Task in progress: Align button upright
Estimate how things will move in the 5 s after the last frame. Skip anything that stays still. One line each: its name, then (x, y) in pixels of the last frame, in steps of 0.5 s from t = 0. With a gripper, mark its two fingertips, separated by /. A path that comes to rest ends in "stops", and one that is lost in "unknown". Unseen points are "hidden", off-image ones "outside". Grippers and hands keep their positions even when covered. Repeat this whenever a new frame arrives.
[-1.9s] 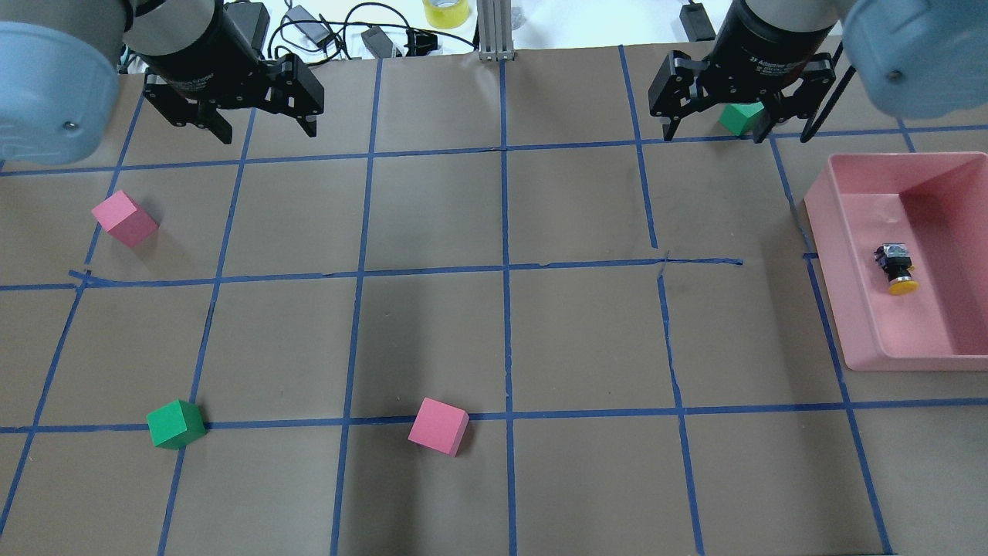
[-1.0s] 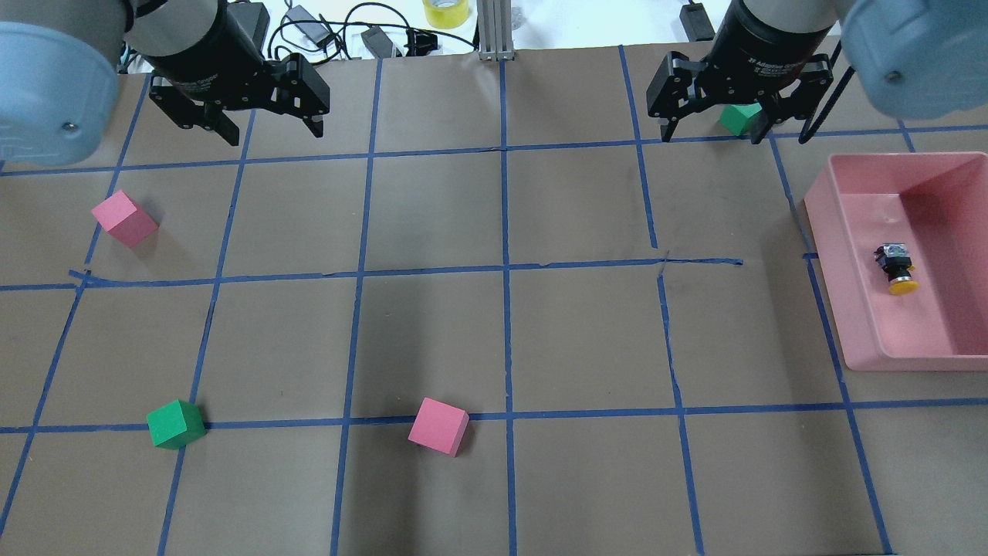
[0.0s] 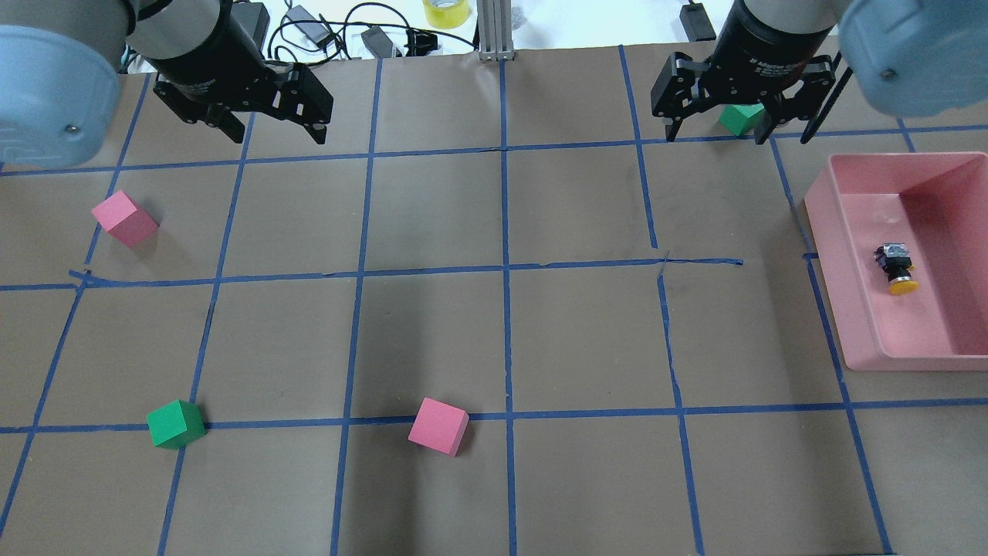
black push button with yellow cap: (897, 267) (897, 267) (897, 267) (897, 267) (897, 267) (897, 267) (897, 267) (897, 267) (902, 270) (917, 262) (929, 227)
robot's left gripper: (245, 137)/(320, 137) (243, 139)/(319, 139) (245, 151)/(321, 149) (245, 156)/(319, 153) (242, 159)/(317, 157) (239, 155)/(314, 154) stops
robot's right gripper: (672, 134)/(754, 137) (719, 138)/(799, 144) (828, 155)/(908, 165) (893, 189)/(968, 200) (889, 225)/(957, 237) (870, 244)/(934, 253) (877, 260)/(941, 265) (877, 274)/(940, 279) (889, 289)/(929, 293) (907, 282)/(934, 285) (919, 251)/(949, 253)

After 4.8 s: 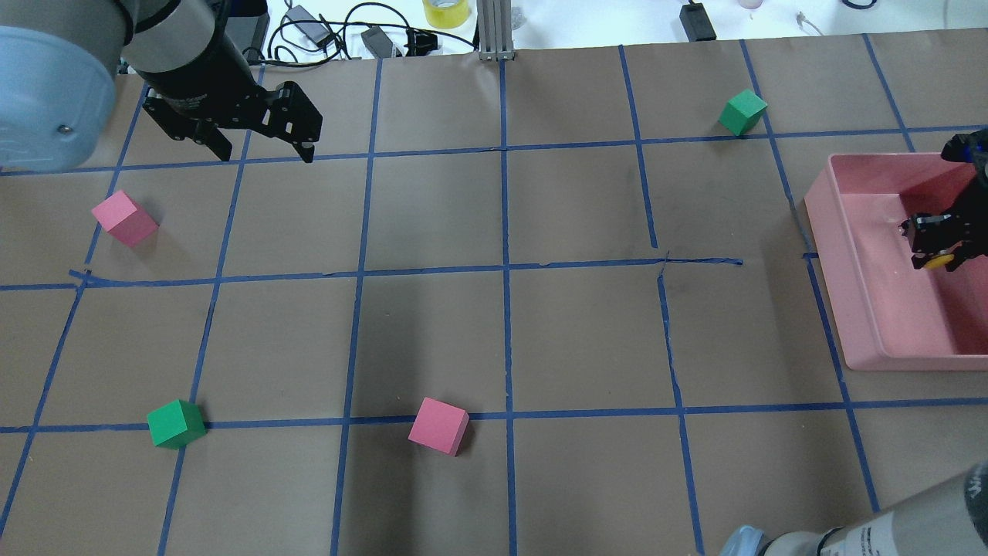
black push button with yellow cap: (929, 246) (929, 195) (810, 150) (629, 161) (531, 191) (501, 204) (484, 212) stops
robot's left gripper: (232, 156)/(308, 156) (232, 156)/(308, 156) (232, 156)/(308, 156) (231, 152)/(308, 152) (232, 151)/(308, 151) (232, 151)/(308, 150) (233, 151)/(309, 151) (236, 159)/(311, 158) (248, 168)/(323, 164) (313, 177)/(381, 174) (361, 201)/(424, 201)
robot's right gripper: (917, 265)/(945, 267) (919, 215)/(949, 215) (804, 161)/(833, 161) (618, 176)/(645, 180) (516, 204)/(538, 210) (480, 216)/(501, 221) (478, 223)/(499, 228) (464, 213)/(513, 225) (480, 190)/(537, 197) (584, 154)/(652, 161) (618, 148)/(693, 150)

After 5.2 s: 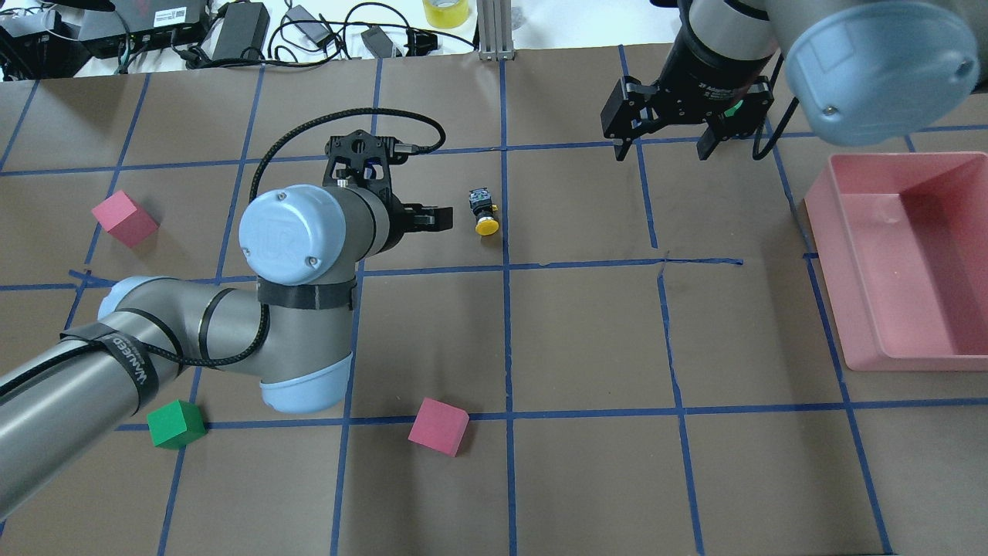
robot's left gripper: (377, 212)/(437, 212) (401, 221)/(457, 222) (418, 228)/(468, 224) (445, 220)/(492, 217) (462, 221)/(506, 218) (463, 222)/(506, 219) (466, 218)/(507, 215) (470, 218)/(501, 216) (467, 213)/(485, 212) (467, 205)/(485, 203) (468, 207)/(486, 203)
robot's right gripper: (621, 153)/(696, 153) (628, 164)/(706, 164) (639, 173)/(716, 170) (655, 176)/(734, 169) stops

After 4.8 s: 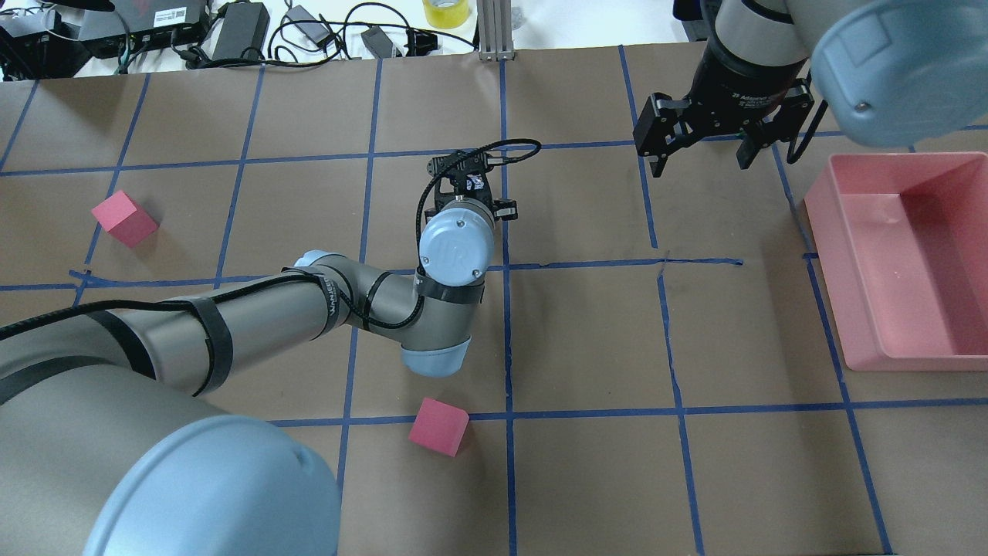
black push button with yellow cap: (477, 195) (480, 207) (492, 212) (510, 215) (512, 220) (509, 229) (506, 240) (502, 246) stops
robot's left gripper: (466, 204)/(485, 202) (471, 214)/(488, 207) (486, 216)/(497, 200) (509, 220)/(513, 201) (508, 222)/(507, 205) (507, 234)/(507, 217) (506, 246)/(505, 229) (496, 258)/(496, 229) (485, 245)/(487, 197) (428, 226)/(454, 178) (345, 199)/(401, 183)

